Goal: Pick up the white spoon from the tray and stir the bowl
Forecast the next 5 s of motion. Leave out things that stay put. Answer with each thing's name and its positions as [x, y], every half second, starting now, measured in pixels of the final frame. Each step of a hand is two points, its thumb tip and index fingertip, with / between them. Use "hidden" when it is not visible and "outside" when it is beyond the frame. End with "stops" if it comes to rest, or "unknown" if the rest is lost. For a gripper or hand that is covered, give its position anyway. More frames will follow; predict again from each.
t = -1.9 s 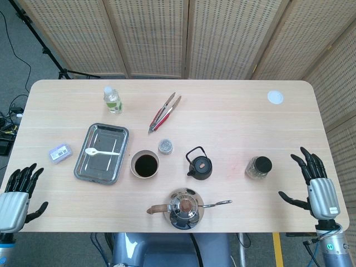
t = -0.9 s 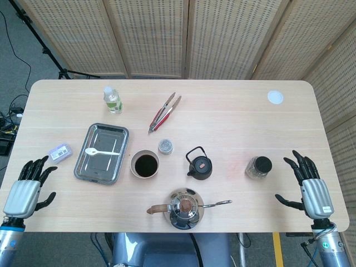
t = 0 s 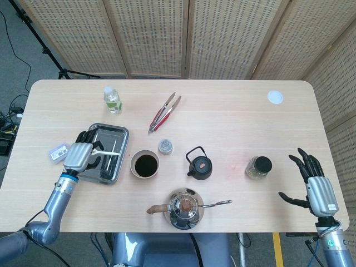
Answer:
white plastic spoon: [102, 152] [102, 152] [102, 152] [102, 152] [102, 152] [102, 152] [102, 151] [102, 149] [101, 145] [112, 147] [136, 158]
left robot hand: [100, 157]/[103, 149] [110, 156]/[111, 150] [110, 155]/[112, 148] [112, 154]/[114, 148] [114, 155]/[117, 149] [115, 155]/[118, 149] [115, 155]/[117, 151] [114, 154]/[116, 150] [113, 151]/[115, 147] [121, 153]/[123, 148] [139, 163]/[141, 158]

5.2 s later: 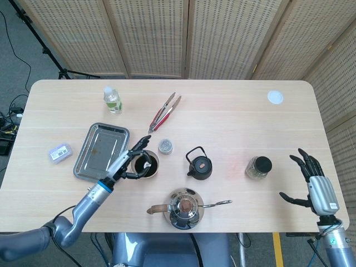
white plastic spoon: [147, 165] [154, 168] [152, 165] [151, 163] [153, 160] [157, 166] [150, 165] [154, 163] [153, 166] [150, 162] [154, 162]
left robot hand: [148, 168]/[150, 163] [156, 169]/[159, 165] [154, 166]/[156, 161] [153, 164]/[155, 159] [156, 161]/[157, 156] [160, 167]/[162, 162] [152, 165]/[154, 161] [157, 164]/[159, 160] [156, 167]/[158, 163] [152, 162]/[155, 158] [157, 162]/[159, 158]

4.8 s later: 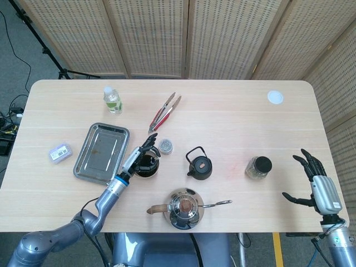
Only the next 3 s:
left robot hand: [157, 160]/[160, 156] [157, 165]/[159, 161] [157, 163]/[158, 158] [156, 163]/[158, 158] [154, 165]/[156, 159] [153, 169]/[154, 152] [151, 174]/[152, 142]

